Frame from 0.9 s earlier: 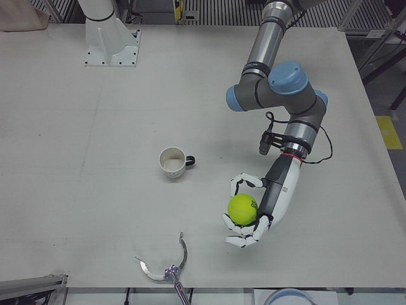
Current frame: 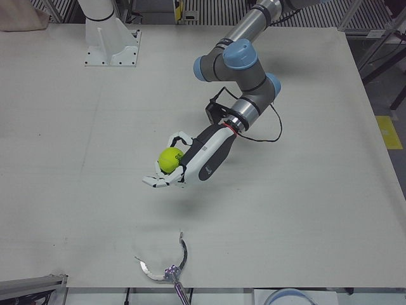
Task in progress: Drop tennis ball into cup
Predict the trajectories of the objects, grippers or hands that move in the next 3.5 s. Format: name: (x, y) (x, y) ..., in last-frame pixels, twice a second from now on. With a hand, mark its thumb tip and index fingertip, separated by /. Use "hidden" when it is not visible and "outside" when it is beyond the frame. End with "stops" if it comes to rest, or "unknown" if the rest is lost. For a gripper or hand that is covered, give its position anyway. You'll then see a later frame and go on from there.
yellow tennis ball: (171, 159) (158, 154) (163, 149) (171, 145) (169, 148) (171, 153) (174, 159) (175, 163)
robot hand: (169, 150)/(157, 163) (157, 145)/(145, 156) (163, 140)/(151, 151) (170, 137)/(157, 149) (164, 142)/(149, 160) (187, 151)/(170, 169) (218, 161)/(200, 178) (237, 167)/(217, 184)

